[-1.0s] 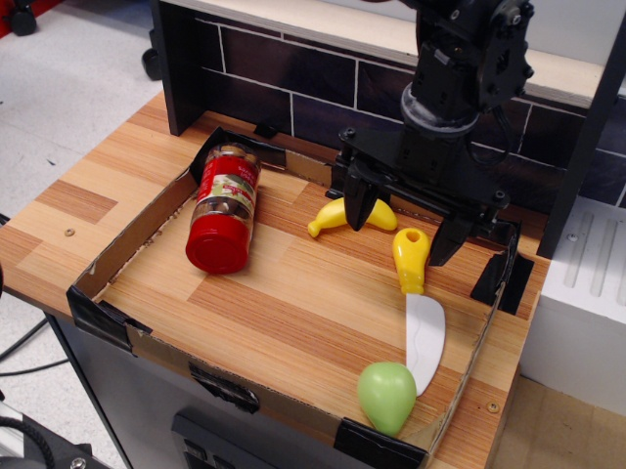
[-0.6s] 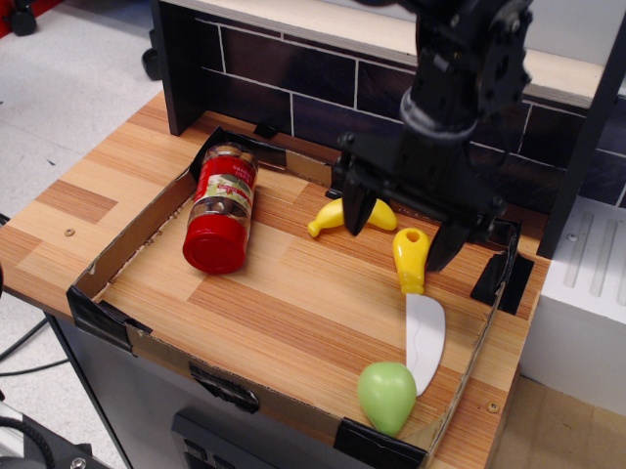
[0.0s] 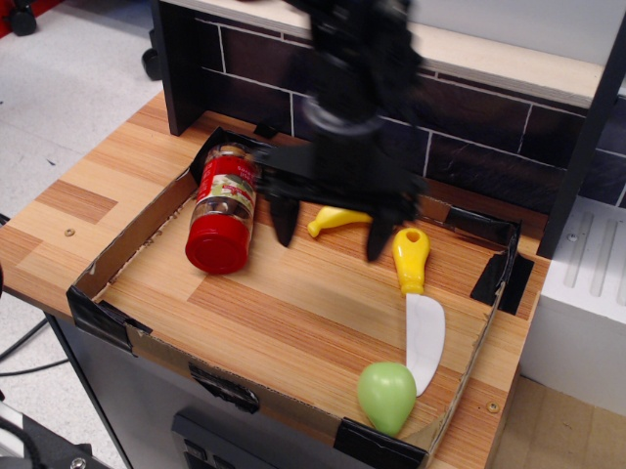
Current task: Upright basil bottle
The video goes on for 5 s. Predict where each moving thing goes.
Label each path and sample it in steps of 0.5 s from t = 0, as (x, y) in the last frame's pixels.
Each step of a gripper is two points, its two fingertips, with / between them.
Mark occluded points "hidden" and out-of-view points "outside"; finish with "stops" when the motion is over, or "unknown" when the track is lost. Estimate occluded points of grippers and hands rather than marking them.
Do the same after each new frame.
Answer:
basil bottle with red cap: (224, 207) (222, 207) (224, 207) (223, 207) (225, 206) (225, 206) (228, 205) (219, 206) (208, 201) (220, 212) (236, 219)
black robot gripper: (285, 245)/(373, 260) (217, 247)/(304, 243) (186, 237)/(271, 232) (185, 244)/(268, 241) (180, 251)/(261, 245) (180, 268)/(260, 262) (186, 271)/(262, 265) (171, 264)/(252, 259) (154, 242)/(241, 241) (168, 231)/(257, 229) (185, 215)/(275, 211)

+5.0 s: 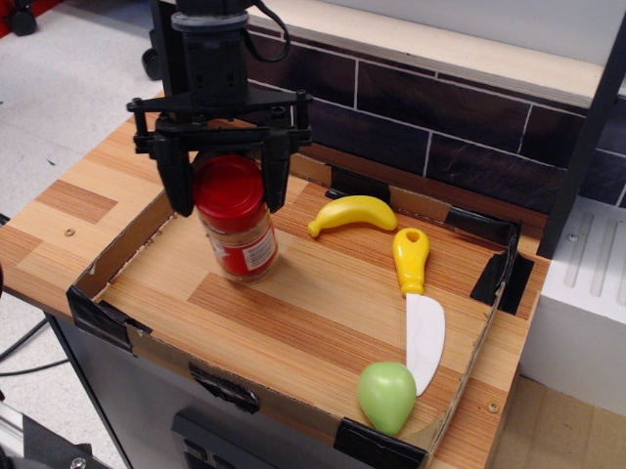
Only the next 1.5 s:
black robot gripper: (185, 215)/(275, 211) (192, 191)/(278, 185) (186, 189)/(274, 185) (168, 123)/(264, 122)

